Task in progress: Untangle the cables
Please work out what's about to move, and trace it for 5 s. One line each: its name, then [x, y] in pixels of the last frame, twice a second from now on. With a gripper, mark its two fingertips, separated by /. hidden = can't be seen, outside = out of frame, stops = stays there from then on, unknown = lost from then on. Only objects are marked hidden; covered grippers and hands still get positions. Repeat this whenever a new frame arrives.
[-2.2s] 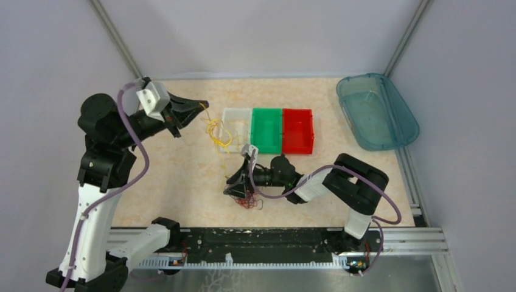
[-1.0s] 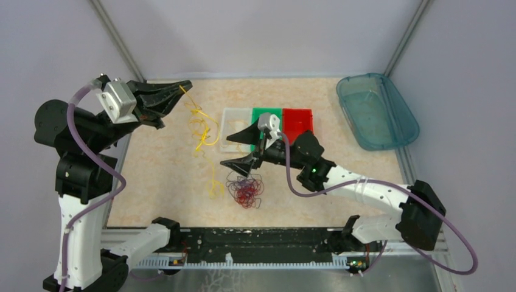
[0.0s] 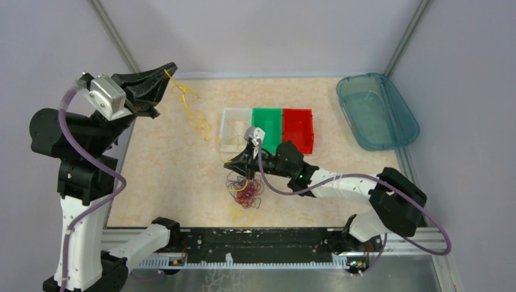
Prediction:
yellow cable: [193, 111] [182, 91] [150, 53] [127, 41] [186, 71] [229, 96] [234, 111] [244, 105] [245, 106] [239, 115] [239, 125]
yellow cable: [234, 182] [240, 184] [249, 191] [256, 198] [260, 195] [271, 189] [280, 188] stops
robot's left gripper: [175, 63]/[175, 63] [142, 26]/[142, 26] outside outside [182, 25]/[182, 25] [216, 54]/[216, 54] [224, 69]/[224, 69] [233, 65]/[233, 65] [236, 78]/[236, 78] [235, 80]/[235, 80] [233, 95]/[234, 96]
robot's right gripper: [224, 164]/[224, 164] [248, 171]/[248, 171] [259, 174]/[259, 174] [273, 180]/[273, 180] [268, 166]/[268, 166] [277, 158]/[277, 158] [287, 156]/[287, 156] stops

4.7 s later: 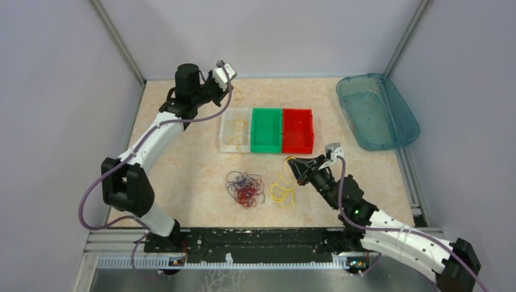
yellow cable: [239, 120] [239, 129] stops
robot's left gripper: [233, 88]/[233, 88] [234, 101]/[237, 106] [227, 101]/[237, 114] [238, 98]/[246, 107] [238, 102]/[244, 108] [238, 105]/[243, 109] [238, 104]/[243, 109] [235, 103]/[241, 107] [238, 106]/[242, 109] stops

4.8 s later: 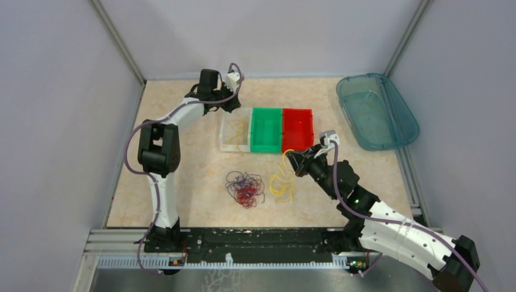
yellow cable: [281, 181] [281, 181] [281, 181] [280, 182] [280, 182] [281, 181] [263, 157] [244, 133] [238, 128] stops
robot's left gripper: [240, 105]/[240, 105] [239, 104]/[239, 104] [236, 115]/[236, 115] [237, 87]/[237, 87] [237, 107]/[237, 107] [229, 106]/[243, 118] [229, 113]/[237, 132] [188, 103]/[205, 115] [168, 103]/[189, 109] [174, 104]/[193, 108] [176, 103]/[194, 107]
robot's right gripper: [287, 150]/[287, 150] [287, 150]/[287, 150] [286, 150]/[286, 150] [285, 152]/[285, 152] [285, 153]/[285, 153] [285, 151]/[285, 151] [263, 107]/[263, 107] [235, 84]/[236, 84] [237, 93]/[237, 93] [238, 102]/[238, 102] [232, 75]/[232, 75]

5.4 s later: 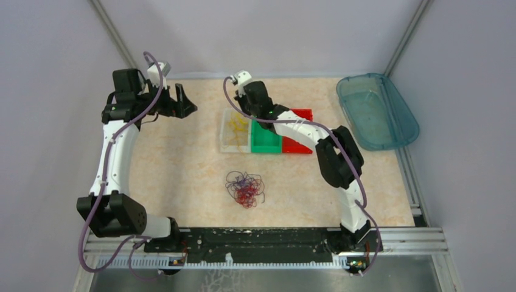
robot's left gripper: [177, 103]/[196, 107] [178, 103]/[196, 106] [179, 102]/[197, 105] [180, 102]/[197, 104] [181, 101]/[198, 103] [181, 102]/[198, 104] [182, 103]/[199, 104] [183, 104]/[199, 108] [188, 132]/[202, 143] [192, 144]/[203, 163] [194, 144]/[204, 163]
robot's right gripper: [241, 103]/[241, 103] [237, 120]/[238, 120] [233, 121]/[241, 114] [235, 119]/[244, 110] [236, 118]/[244, 112] [236, 117]/[236, 117] [236, 117]/[241, 115] [247, 110]/[262, 101] [244, 191]/[250, 183] [241, 185]/[244, 181] [244, 176]/[249, 169]

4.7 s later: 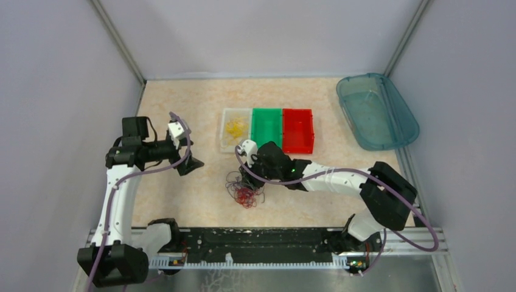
purple cable: [243, 182] [243, 182] [243, 182] [241, 182] [235, 182] [231, 184] [228, 171] [229, 168] [231, 173] [232, 173] [235, 168]
purple cable: [245, 187] [245, 187] [245, 187] [242, 187] [235, 188] [232, 189] [226, 177] [226, 176] [222, 182] stops
red cable bundle: [247, 196] [248, 195] [248, 195] [246, 195] [241, 194] [238, 194] [232, 183] [234, 181] [237, 187] [237, 190] [239, 190]
robot's left gripper: [193, 144]/[204, 163] [194, 144]/[204, 163] [196, 144]/[205, 163] [212, 155]/[217, 176] [220, 160]/[222, 177] [224, 172]/[224, 176] [225, 162]/[225, 162] [226, 159]/[226, 159] [226, 158]/[226, 158] [226, 153]/[226, 153] [224, 143]/[224, 143]
robot's right gripper: [241, 183]/[246, 176] [243, 179]/[247, 175] [244, 180]/[244, 180] [235, 176]/[235, 176] [226, 174]/[226, 174] [223, 171]/[223, 171] [230, 168]/[236, 156] [234, 162]/[241, 148] [231, 169]/[234, 153] [228, 166]/[230, 150] [218, 176]/[221, 166]

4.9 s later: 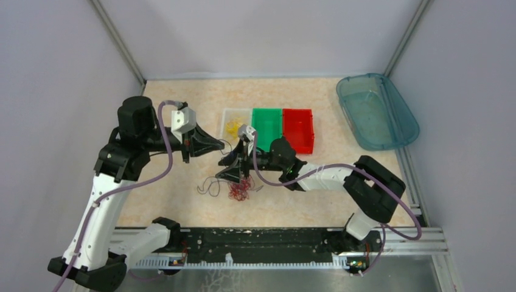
purple cable: [235, 169] [235, 157] [213, 126] [187, 90] [189, 89] [209, 105] [212, 117] [211, 120] [221, 121] [244, 127] [268, 117]
robot's left gripper: [224, 146]/[224, 146] [218, 128]/[218, 128] [199, 92]/[199, 92] [141, 23]/[141, 23] outside [181, 46]/[181, 46] [198, 70]/[198, 70] [200, 75]/[200, 75] [199, 76]/[199, 76] [214, 105]/[214, 106] [232, 107]/[238, 134]
robot's right gripper: [215, 174]/[218, 163] [231, 185]/[233, 181] [237, 187]/[239, 184] [238, 190]/[241, 185] [238, 189]/[243, 182] [224, 149]/[232, 127] [222, 162]/[224, 144] [225, 165]/[227, 143] [218, 152]/[218, 151] [242, 120]/[242, 120] [273, 95]/[273, 95]

